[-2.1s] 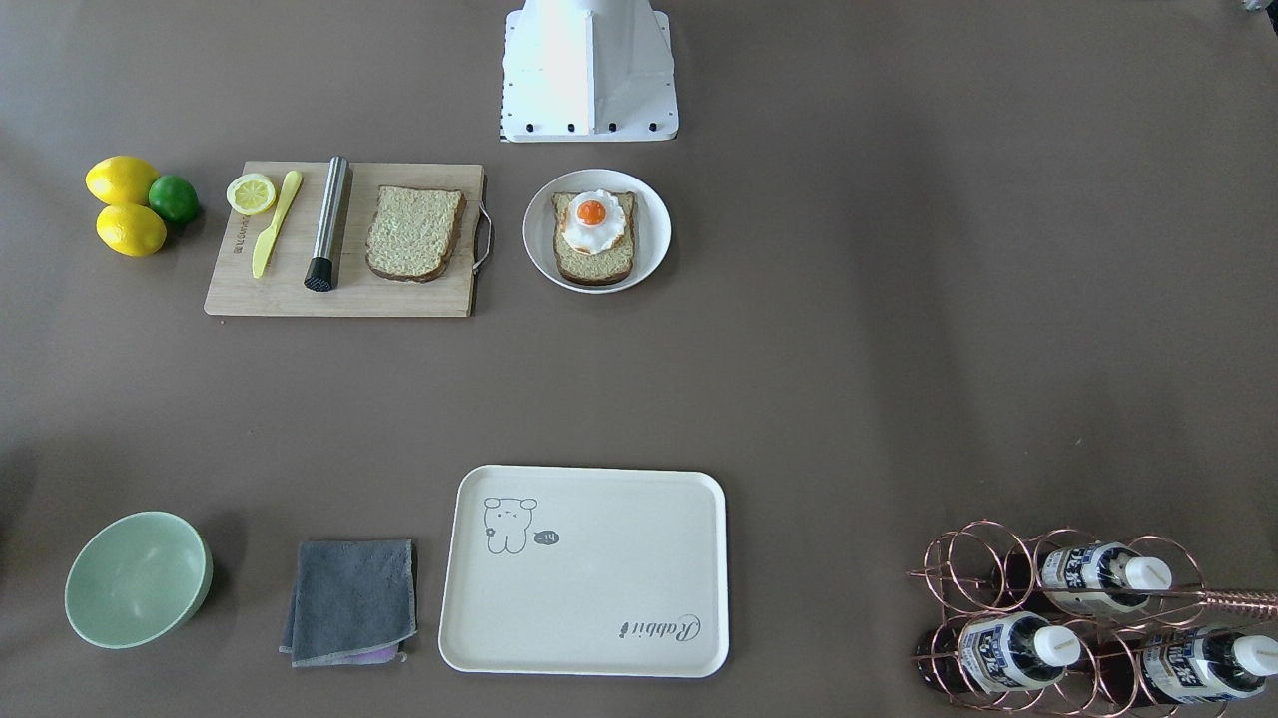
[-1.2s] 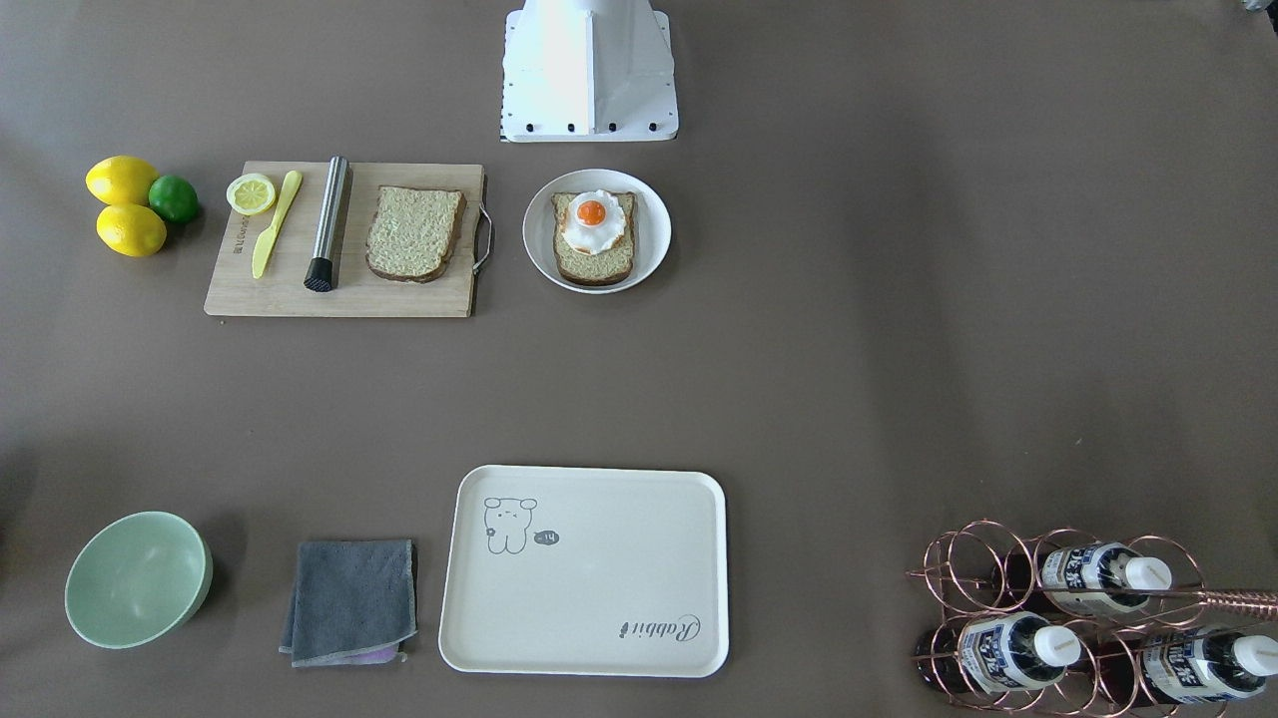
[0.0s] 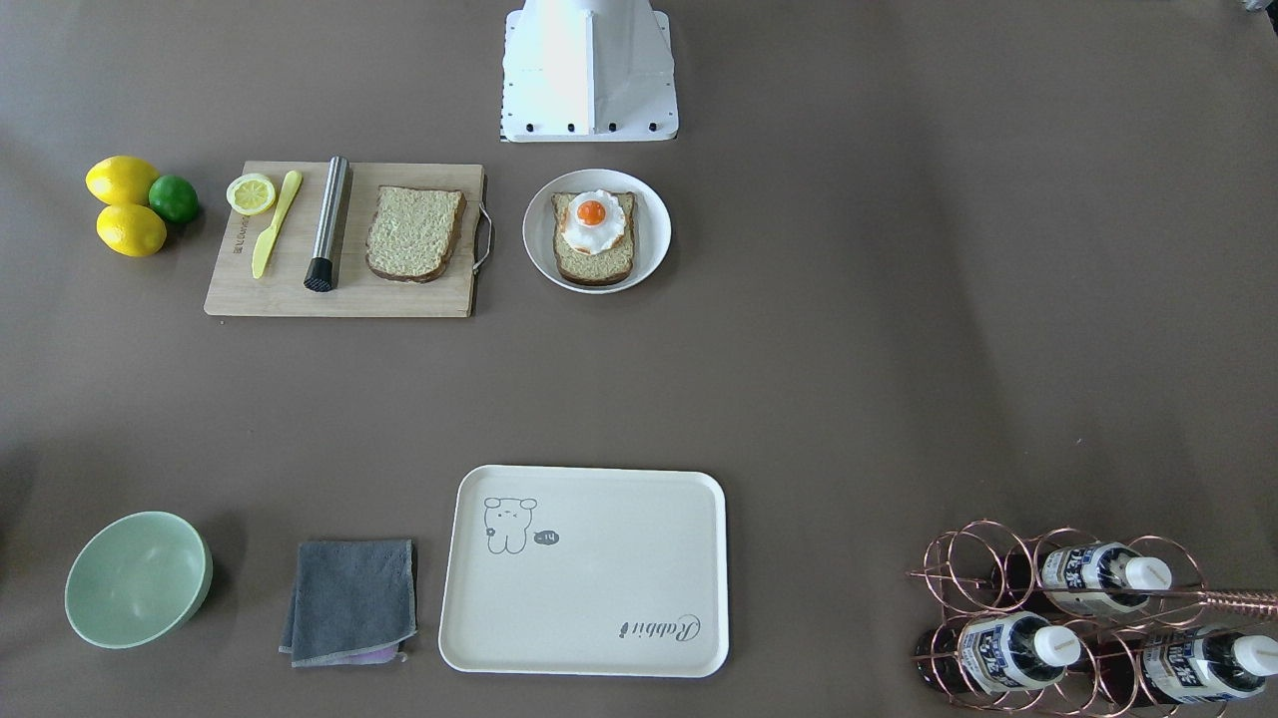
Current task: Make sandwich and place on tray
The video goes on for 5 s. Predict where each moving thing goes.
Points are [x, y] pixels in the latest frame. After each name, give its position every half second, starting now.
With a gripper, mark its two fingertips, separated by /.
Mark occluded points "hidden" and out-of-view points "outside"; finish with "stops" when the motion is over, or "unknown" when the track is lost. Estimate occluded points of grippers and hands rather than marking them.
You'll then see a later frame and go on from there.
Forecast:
robot's left gripper: outside outside outside outside [1255, 269]/[1191, 238] [1131, 266]/[1066, 239] [993, 267]/[929, 245] [911, 268]/[848, 246] [904, 270]/[841, 248] stops
robot's right gripper: outside outside outside outside outside [191, 270]/[117, 282] [339, 253]/[271, 261] [392, 246]/[336, 249] [406, 245]/[357, 249] stops

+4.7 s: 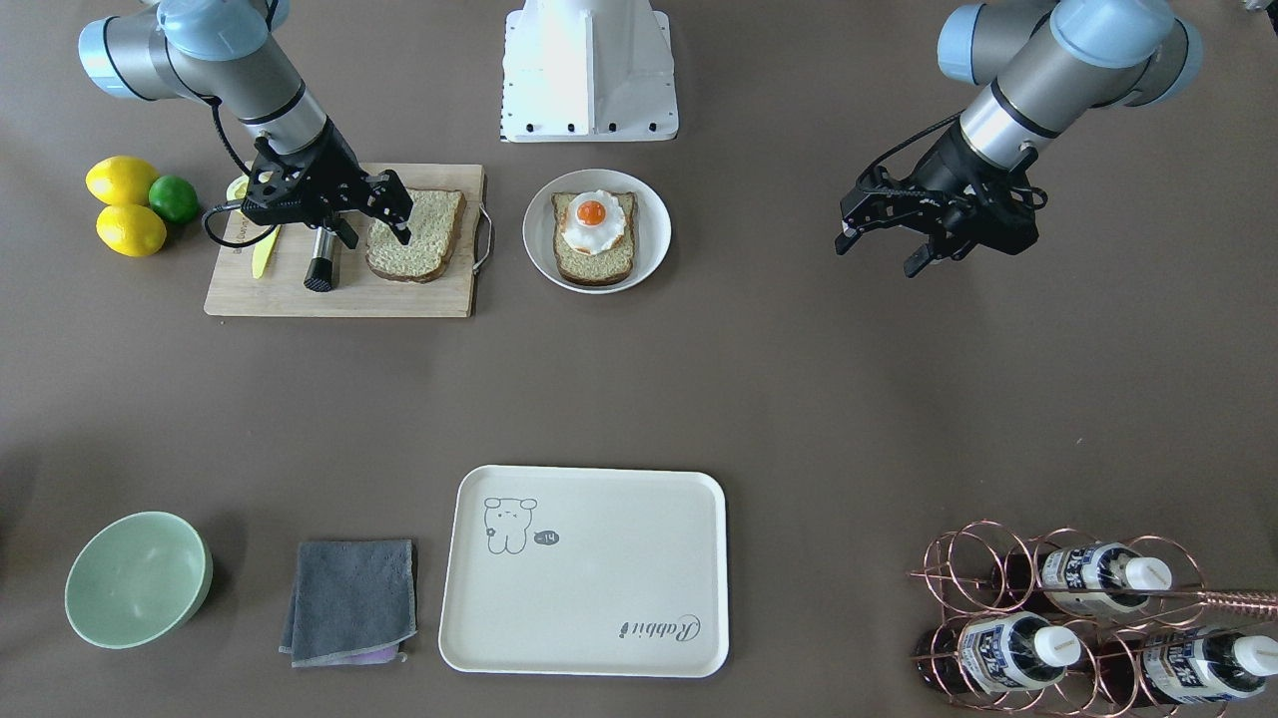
plain bread slice: [413, 233] [413, 233] [415, 234] [419, 235] [429, 231] [433, 211] [513, 196] [548, 197] [574, 202] [595, 207] [597, 214]
robot's right gripper: [400, 243]/[354, 248] [399, 245]/[355, 249] [402, 246]/[367, 248] [392, 249]/[387, 249] [397, 233]/[392, 234] [410, 209]/[406, 210] [481, 201]/[477, 202] [556, 189]/[552, 191] [569, 203]/[564, 205] [566, 217]/[562, 219] [570, 227]/[566, 229]

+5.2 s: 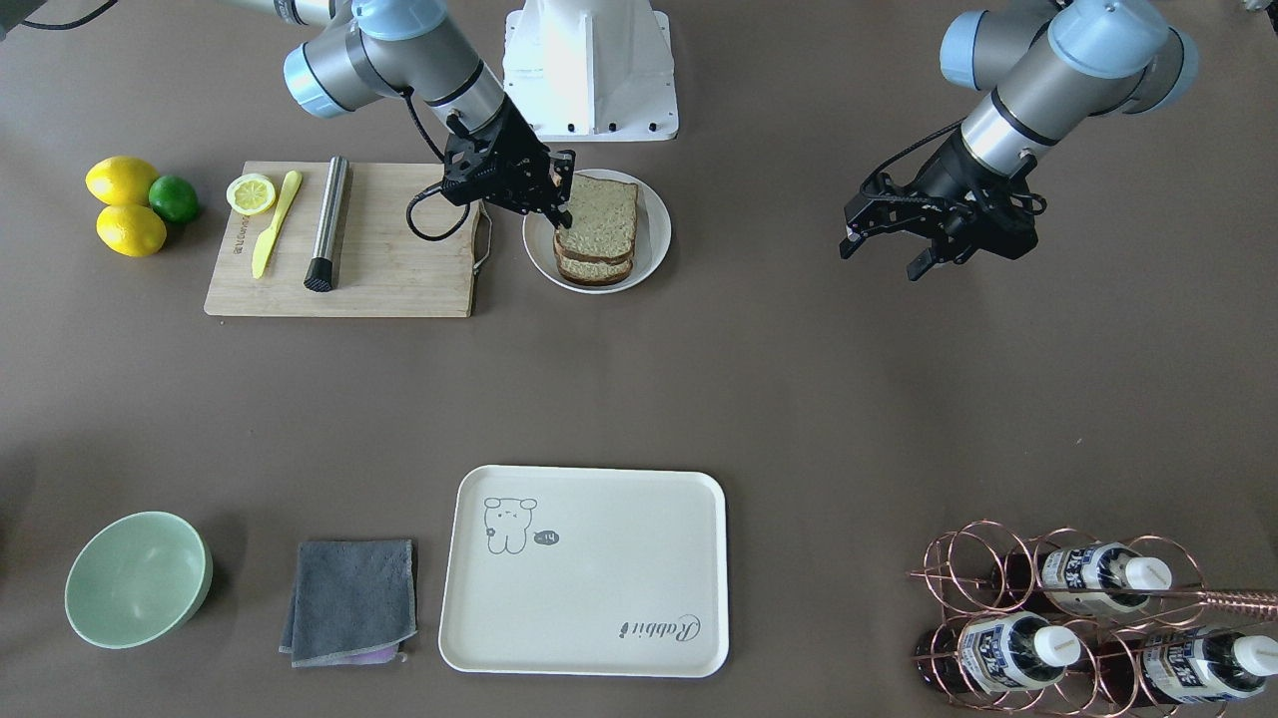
robot's left gripper: [908, 275]/[846, 254] [907, 277]/[845, 256] [898, 276]/[837, 254] [825, 261]/[765, 239] [755, 246]/[694, 225] [734, 241]/[671, 224] [715, 238]/[655, 223] [710, 242]/[655, 228] [694, 244]/[659, 234] [684, 244]/[657, 235] [666, 237]/[664, 237]
robot's right gripper: [569, 228]/[565, 230] [580, 224]/[549, 235] [539, 236]/[479, 253] [402, 299]/[334, 303] [140, 287]/[60, 293] outside outside outside stops

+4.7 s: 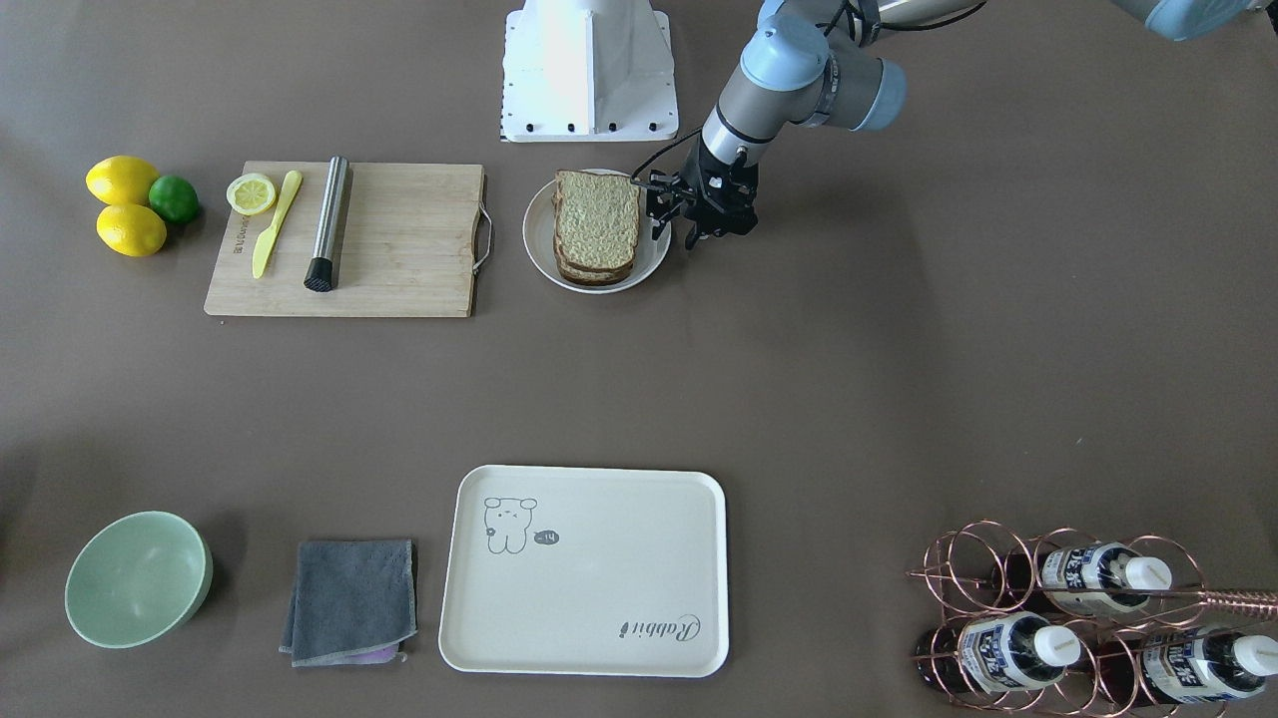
plain bread slice: [597, 223] [600, 231] [602, 238] [600, 276] [595, 336] [586, 417] [577, 498] [574, 563] [581, 584] stops
white round plate: [597, 231] [600, 240] [604, 248] [602, 286] [597, 344] [590, 422] [584, 501] [582, 563] [591, 578] stops
egg-topped bread slice: [593, 237] [596, 246] [600, 256] [599, 294] [595, 354] [588, 432] [580, 511] [578, 572] [585, 586] stops
robot's left gripper: [680, 242]/[656, 234] [665, 238]/[664, 237] [675, 250]/[674, 250] [678, 306]/[676, 305] [684, 400]/[683, 399] [677, 478]/[675, 478] [671, 524]/[669, 524] [680, 550]/[678, 551] [703, 557]/[658, 561] [740, 540]/[665, 543] [864, 422]/[799, 412]

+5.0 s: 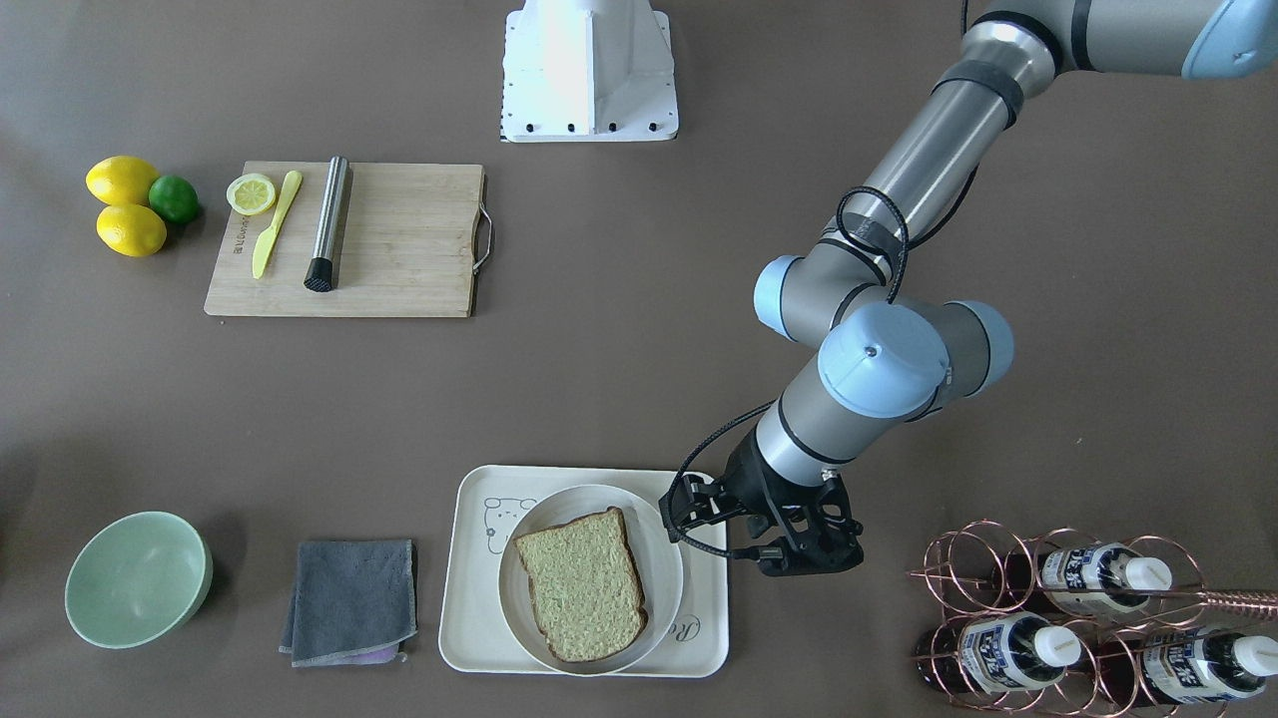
robot's left gripper: [851, 431]/[785, 423] [1097, 345]/[1026, 323] outside outside outside outside outside stops

